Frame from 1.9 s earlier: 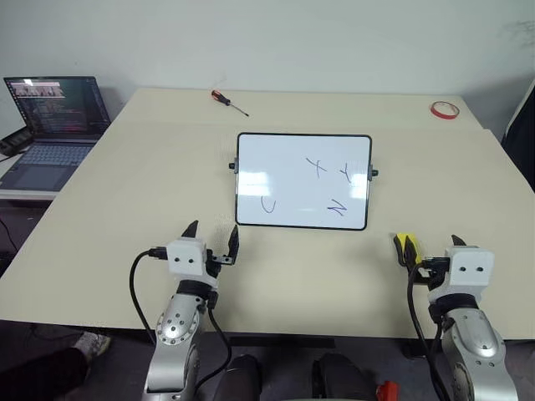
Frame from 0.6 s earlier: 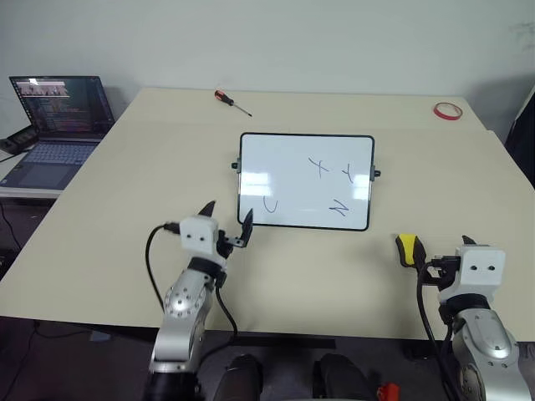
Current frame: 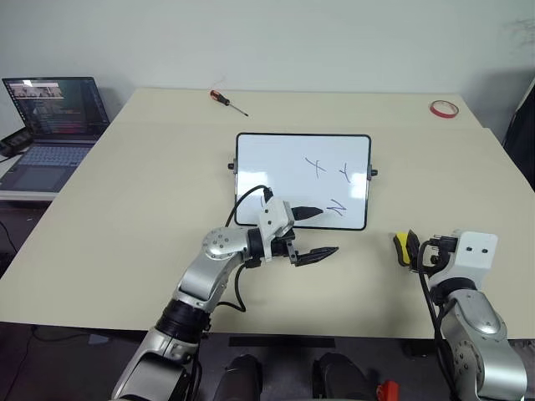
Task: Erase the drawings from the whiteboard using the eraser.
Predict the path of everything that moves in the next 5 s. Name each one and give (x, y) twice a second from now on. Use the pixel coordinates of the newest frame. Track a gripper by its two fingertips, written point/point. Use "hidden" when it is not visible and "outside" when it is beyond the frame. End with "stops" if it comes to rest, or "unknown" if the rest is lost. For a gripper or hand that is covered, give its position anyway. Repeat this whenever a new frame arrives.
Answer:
yellow and black eraser: (408, 250) (408, 250) (408, 250) (408, 250) (407, 248) (407, 224) (405, 197) (375, 175) (354, 166) (349, 169) (357, 183)
left gripper: (323, 211)/(339, 248) (329, 214)/(342, 252) (329, 216)/(341, 254) (327, 218)/(339, 256) (327, 219)/(340, 257) (308, 203)/(326, 236) (287, 187)/(311, 214) (287, 188)/(312, 214) (287, 188)/(311, 214) (289, 187)/(314, 213) (287, 192)/(313, 218)
right gripper: (410, 230)/(456, 231) (399, 235)/(443, 236) (390, 240)/(433, 239) (392, 239)/(426, 239) (393, 237)/(418, 237) (394, 214)/(418, 217) (391, 188)/(415, 194) (362, 167)/(385, 172) (340, 161)/(362, 163) (336, 166)/(357, 166) (343, 179)/(366, 179)

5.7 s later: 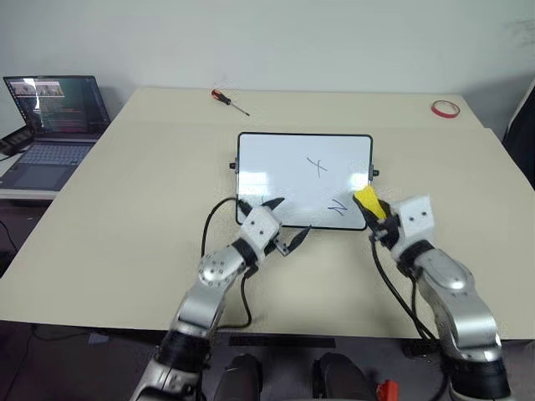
yellow and black eraser: (369, 203) (391, 236) (380, 204) (341, 171) (315, 159) (314, 161) (325, 157) (327, 167) (319, 169) (315, 159) (324, 167)
left gripper: (284, 198)/(311, 226) (257, 214)/(287, 235) (265, 206)/(294, 230) (264, 199)/(293, 223) (265, 195)/(294, 220) (267, 196)/(296, 221) (269, 198)/(299, 222) (272, 199)/(301, 223) (275, 200)/(304, 224) stops
right gripper: (354, 197)/(378, 199) (374, 230)/(399, 231) (364, 200)/(389, 198) (325, 168)/(349, 166) (300, 158)/(322, 153) (301, 161)/(321, 155) (312, 158)/(332, 152) (314, 167)/(334, 162) (307, 170)/(326, 164) (303, 160)/(322, 154) (313, 167)/(331, 162)

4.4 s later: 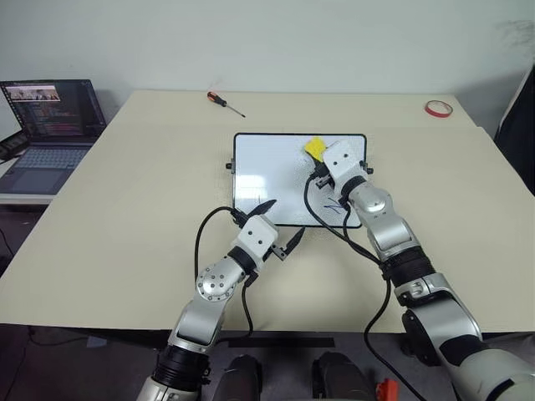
yellow and black eraser: (318, 151) (319, 169) (344, 157) (334, 175) (320, 175) (318, 185) (336, 183) (380, 229) (386, 223) (363, 204) (342, 201)
left gripper: (277, 200)/(305, 226) (277, 198)/(307, 224) (281, 195)/(310, 221) (283, 197)/(313, 223) (283, 200)/(312, 226) (283, 200)/(312, 226) (283, 200)/(312, 227) (273, 212)/(303, 237) (275, 209)/(304, 234) (278, 206)/(307, 232) (279, 210)/(308, 234)
right gripper: (307, 153)/(325, 146) (307, 170)/(326, 164) (334, 158)/(352, 152) (323, 176)/(341, 170) (309, 177)/(328, 170) (307, 188)/(325, 180) (322, 181)/(344, 177) (363, 226)/(388, 224) (369, 219)/(394, 218) (349, 203)/(371, 199) (330, 204)/(349, 196)

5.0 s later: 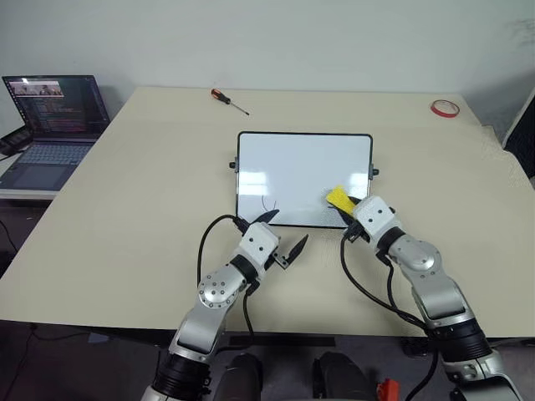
yellow and black eraser: (342, 201) (333, 205) (344, 204) (352, 207) (357, 210) (329, 200) (345, 211) (366, 216) (375, 216) (389, 240) (377, 218)
left gripper: (279, 210)/(308, 234) (280, 210)/(308, 235) (280, 209)/(309, 234) (282, 207)/(311, 232) (283, 206)/(312, 231) (283, 206)/(311, 231) (282, 207)/(311, 232) (281, 206)/(309, 231) (273, 211)/(299, 236) (254, 212)/(285, 233) (250, 215)/(282, 235)
right gripper: (330, 204)/(349, 196) (322, 208)/(339, 199) (334, 207)/(351, 198) (342, 212)/(359, 202) (347, 214)/(364, 204) (319, 204)/(336, 195) (336, 216)/(352, 206) (356, 219)/(374, 211) (358, 212)/(384, 211) (371, 235)/(396, 234) (359, 214)/(385, 213)

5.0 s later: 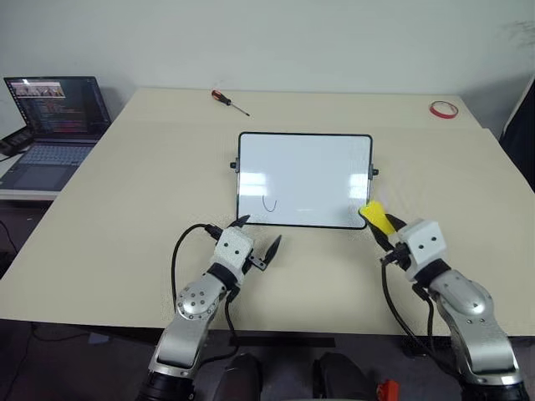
yellow and black eraser: (377, 218) (338, 194) (297, 190) (274, 192) (272, 219) (274, 198) (268, 206) (278, 190) (295, 205) (313, 210) (338, 213)
left gripper: (250, 215)/(282, 235) (232, 220)/(266, 232) (231, 224)/(264, 236) (236, 221)/(269, 236) (237, 221)/(271, 234) (239, 219)/(274, 232) (239, 218)/(274, 232) (241, 219)/(275, 232) (244, 218)/(277, 232) (247, 213)/(279, 229) (257, 206)/(288, 225)
right gripper: (359, 214)/(385, 213) (321, 191)/(345, 188) (283, 193)/(303, 185) (265, 197)/(281, 186) (263, 224)/(278, 212) (265, 202)/(281, 192) (260, 212)/(274, 199) (269, 195)/(285, 184) (285, 209)/(301, 198) (299, 212)/(319, 203) (321, 212)/(344, 206)

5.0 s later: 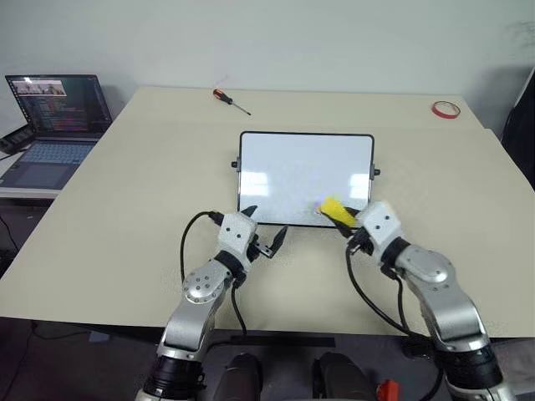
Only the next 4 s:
yellow and black eraser: (338, 213) (421, 239) (430, 246) (432, 251) (435, 251) stops
left gripper: (257, 206)/(288, 225) (308, 208)/(325, 242) (328, 229)/(334, 271) (328, 229)/(334, 271) (329, 226)/(336, 267) (329, 227)/(336, 267) (331, 226)/(337, 266) (283, 211)/(304, 237) (235, 195)/(271, 209)
right gripper: (321, 212)/(344, 206) (406, 232)/(431, 235) (415, 237)/(439, 237) (417, 242)/(441, 241) (419, 242)/(443, 241) (421, 241)/(447, 241) (419, 248)/(461, 250) (429, 237)/(475, 239) (439, 226)/(490, 228)

